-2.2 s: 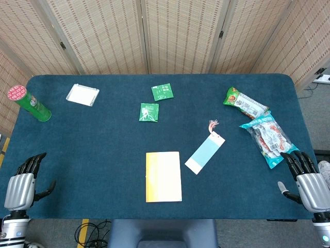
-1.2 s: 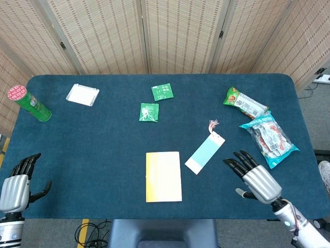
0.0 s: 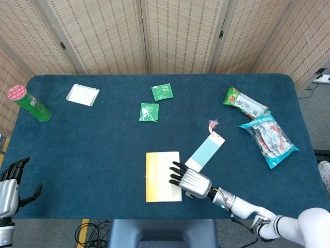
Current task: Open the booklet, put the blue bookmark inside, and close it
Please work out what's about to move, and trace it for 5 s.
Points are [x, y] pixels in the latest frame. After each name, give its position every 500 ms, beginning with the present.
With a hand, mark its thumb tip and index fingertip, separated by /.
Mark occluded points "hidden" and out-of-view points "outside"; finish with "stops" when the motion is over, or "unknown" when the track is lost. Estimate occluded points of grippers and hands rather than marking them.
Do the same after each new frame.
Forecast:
yellow and white booklet: [163, 177] [163, 177] [162, 175] [158, 172] [154, 169] [154, 168] [160, 168] [167, 170] [166, 172] [161, 173] [156, 174]
left robot hand: [41, 185]/[29, 158] [40, 185]/[28, 158] [39, 186]/[27, 159] [38, 186]/[26, 159] [38, 186]/[25, 158] [37, 185]/[25, 158] [37, 184]/[24, 158] [37, 185]/[24, 158] [36, 187]/[24, 160] [34, 189]/[21, 161] [34, 189]/[21, 162]
right robot hand: [186, 194]/[170, 181] [183, 193]/[167, 182] [180, 193]/[166, 183] [176, 191]/[164, 182] [171, 188]/[160, 181] [169, 186]/[159, 178] [175, 183]/[167, 176] [176, 183]/[168, 178] [159, 190]/[149, 188] [143, 192]/[128, 190] [133, 191]/[112, 186]

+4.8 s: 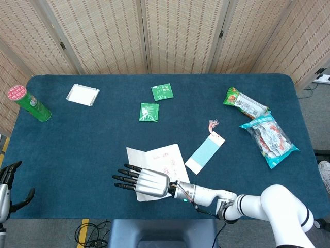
yellow and white booklet: [158, 173] [153, 175] stops
blue bookmark with tassel: [205, 152] [205, 152] [205, 152] [205, 152] [205, 152] [205, 152] [205, 152] [205, 152] [205, 153] [203, 153] [190, 155]
right robot hand: [136, 189]/[114, 184] [129, 194]/[109, 189] [134, 196]/[115, 191] [158, 179]/[139, 167] [194, 164]/[178, 149] [210, 162]/[194, 149] [210, 162]/[195, 149] [209, 161]/[194, 149] [208, 161]/[195, 148] [206, 160]/[193, 150] [190, 161]/[179, 154]

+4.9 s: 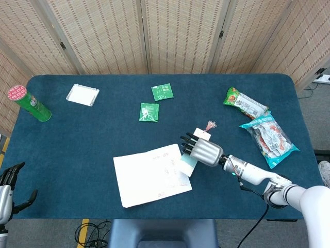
blue bookmark with tassel: [194, 152] [173, 164] [164, 172] [161, 173] [160, 173] [157, 173] stops
left robot hand: [37, 190]/[25, 163] [34, 192]/[21, 165] [33, 193]/[20, 166] [30, 195]/[18, 168] [30, 195]/[18, 169] [30, 196]/[17, 169] [29, 196]/[16, 169] [31, 195]/[18, 167] stops
right robot hand: [194, 159]/[183, 151] [174, 172]/[161, 169] [165, 179]/[154, 178] [161, 181]/[150, 182] [160, 181]/[150, 181] [158, 181]/[146, 181] [157, 182]/[141, 182] [160, 184]/[144, 184] [167, 191]/[154, 192] [164, 195]/[152, 197] [162, 197]/[150, 200]

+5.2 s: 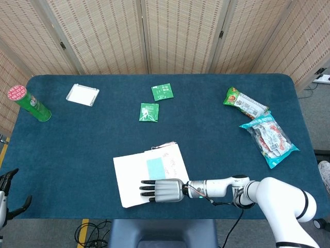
yellow and white booklet: [152, 176] [152, 176] [152, 176] [152, 176] [152, 176] [152, 176] [152, 176] [153, 175] [159, 173] [167, 171] [169, 171]
left robot hand: [31, 196]/[19, 169] [31, 196]/[19, 169] [32, 196]/[20, 169] [34, 193]/[21, 166] [51, 184]/[46, 155] [77, 182]/[79, 151] [100, 184]/[106, 154] [117, 185]/[125, 154] [133, 178]/[138, 145] [150, 169]/[152, 136] [162, 173]/[166, 140]
right robot hand: [161, 197]/[150, 200] [164, 196]/[152, 199] [165, 196]/[153, 199] [166, 192]/[153, 192] [194, 174]/[177, 163] [222, 166]/[202, 142] [231, 163]/[215, 135] [236, 160]/[221, 130] [241, 157]/[229, 127] [243, 155]/[232, 124] [245, 155]/[234, 124]

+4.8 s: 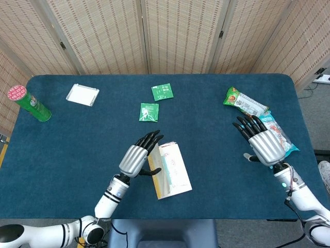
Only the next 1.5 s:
left robot hand: [161, 169]/[163, 136] [163, 178]/[169, 147] [131, 167]/[133, 135] [88, 170]/[82, 137]
right robot hand: [244, 154]/[233, 123] [246, 157]/[234, 126] [248, 158]/[237, 129] [259, 161]/[250, 134]

